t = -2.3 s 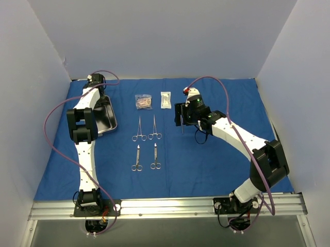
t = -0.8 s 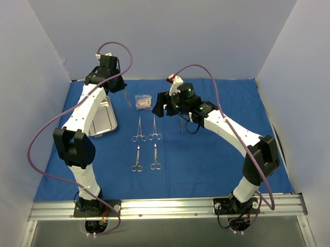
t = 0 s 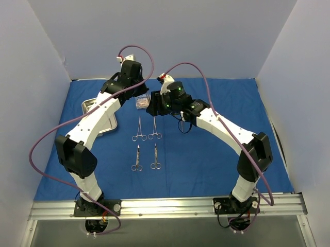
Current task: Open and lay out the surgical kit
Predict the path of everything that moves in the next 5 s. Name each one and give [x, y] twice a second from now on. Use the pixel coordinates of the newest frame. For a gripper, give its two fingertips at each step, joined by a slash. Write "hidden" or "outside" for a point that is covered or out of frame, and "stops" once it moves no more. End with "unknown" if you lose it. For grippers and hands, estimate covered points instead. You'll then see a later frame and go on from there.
slim metal tweezers: [148, 99] [152, 101] [157, 104] [175, 116] [187, 122] [187, 124] stops
left gripper: [146, 92]/[148, 91] [147, 93]/[151, 92] [145, 93]/[154, 91] [130, 95]/[141, 92] [113, 102]/[123, 98] [113, 102]/[123, 99] [113, 103]/[124, 99] [112, 104]/[122, 101] [110, 107]/[120, 104] [102, 109]/[112, 106] [91, 109]/[100, 106]
right gripper: [147, 111]/[154, 115] [152, 111]/[155, 114] [157, 114]/[159, 115] [176, 125]/[178, 126] [186, 129]/[188, 129] [187, 131]/[189, 132] [187, 133]/[189, 133] [186, 128]/[192, 128] [186, 118]/[195, 119] [188, 115]/[197, 116] [187, 118]/[197, 119]

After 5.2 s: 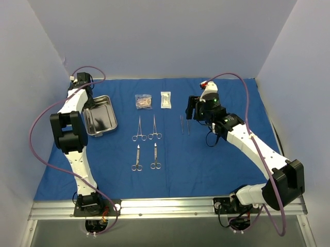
curved-tip metal tweezers: [91, 119] [91, 119] [91, 119] [91, 119] [91, 117] [92, 112] [100, 107] [135, 106] [149, 103] [154, 100] [156, 98]
left gripper: [87, 109]/[95, 105] [88, 110]/[95, 108] [88, 111]/[94, 110] [89, 111]/[92, 110] [89, 110]/[91, 110] [91, 104]/[93, 104] [98, 99]/[100, 98] [134, 97]/[136, 97] [148, 93]/[150, 92] [150, 90]/[154, 88] [148, 84]/[155, 82]
right gripper: [187, 119]/[196, 120] [186, 120]/[195, 121] [185, 121]/[194, 122] [185, 121]/[194, 122] [184, 121]/[194, 122] [182, 119]/[192, 120] [177, 117]/[187, 118] [158, 113]/[167, 118] [148, 115]/[159, 119] [150, 114]/[158, 116] [152, 111]/[156, 112]

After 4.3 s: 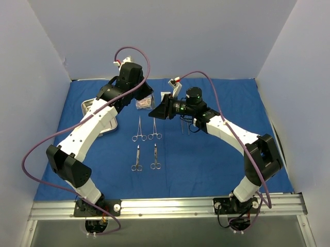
curved-tip metal tweezers: [153, 101] [155, 99] [157, 96] [157, 96] [156, 96] [154, 97] [153, 97] [151, 101] [151, 101] hidden hidden
left gripper: [152, 93]/[154, 91] [149, 87]/[155, 85] [146, 80]/[155, 79] [151, 83]/[156, 82] [155, 87]/[157, 86] [152, 88]/[154, 87] [149, 89]/[151, 88] [149, 94]/[151, 92] [147, 94]/[149, 92] [145, 95]/[150, 92] [138, 94]/[148, 91]
right gripper: [148, 115]/[158, 118] [151, 112]/[157, 114] [154, 109]/[156, 110] [154, 109]/[156, 110] [153, 109]/[156, 110] [152, 111]/[159, 116] [152, 113]/[161, 122] [151, 111]/[158, 123] [148, 109]/[154, 119] [147, 110]/[150, 113] [156, 113]/[159, 114]

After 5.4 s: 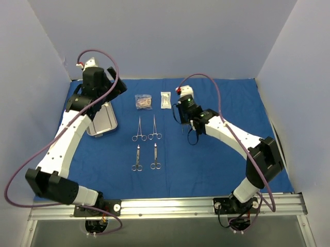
left gripper: [117, 92]/[127, 89] [110, 108]/[121, 106] [111, 109]/[122, 107] [112, 110]/[122, 107] [112, 110]/[122, 108] [112, 110]/[122, 108] [109, 109]/[120, 107] [76, 106]/[94, 105] [26, 124]/[52, 122] [0, 159]/[23, 153] [0, 159]/[20, 152]
right gripper: [181, 122]/[184, 123] [191, 124]/[193, 125] [192, 128]/[194, 129] [192, 131]/[194, 131] [192, 132]/[195, 132] [192, 132]/[196, 132] [193, 116]/[201, 117] [229, 100]/[240, 105] [269, 98]/[281, 109] [282, 109]/[294, 122] [287, 112]/[298, 125]

